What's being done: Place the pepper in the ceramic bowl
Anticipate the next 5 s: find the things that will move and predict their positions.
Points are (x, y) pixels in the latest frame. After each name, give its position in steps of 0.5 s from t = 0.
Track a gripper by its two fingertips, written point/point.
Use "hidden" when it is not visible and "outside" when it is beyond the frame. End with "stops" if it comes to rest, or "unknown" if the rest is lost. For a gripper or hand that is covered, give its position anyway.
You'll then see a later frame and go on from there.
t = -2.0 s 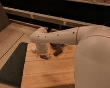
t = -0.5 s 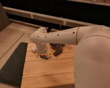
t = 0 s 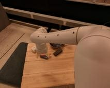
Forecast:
robot's right gripper: (38, 58)/(49, 57) (46, 50)/(56, 47) (47, 49)/(57, 47) (50, 49)/(59, 47) (48, 49)/(56, 48) (46, 52)/(54, 50) (44, 52)/(53, 50) (42, 53)/(51, 51) (42, 56)/(49, 52) (40, 58)/(46, 52) (40, 59)/(44, 52)

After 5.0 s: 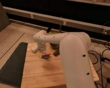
red chili pepper: (45, 55) (45, 55) (45, 55) (45, 55) (46, 54) (48, 52) (56, 48) (58, 47) (60, 45) (60, 41) (59, 41)
robot's right gripper: (40, 59)/(44, 52) (43, 57)/(46, 50) (45, 58)/(47, 51) (45, 58)/(48, 51) (46, 55)/(47, 53) (47, 53)/(48, 53) (56, 49)/(57, 48) (59, 48)/(59, 48) (63, 44)/(64, 44) (60, 42)/(61, 41) (56, 42)/(57, 41)

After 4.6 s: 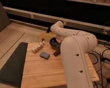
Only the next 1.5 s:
red chili pepper: (59, 41) (59, 41) (58, 41) (57, 41)
robot's right gripper: (59, 42)/(60, 41) (56, 42)/(57, 41) (55, 44)/(58, 39) (54, 45)/(59, 38)

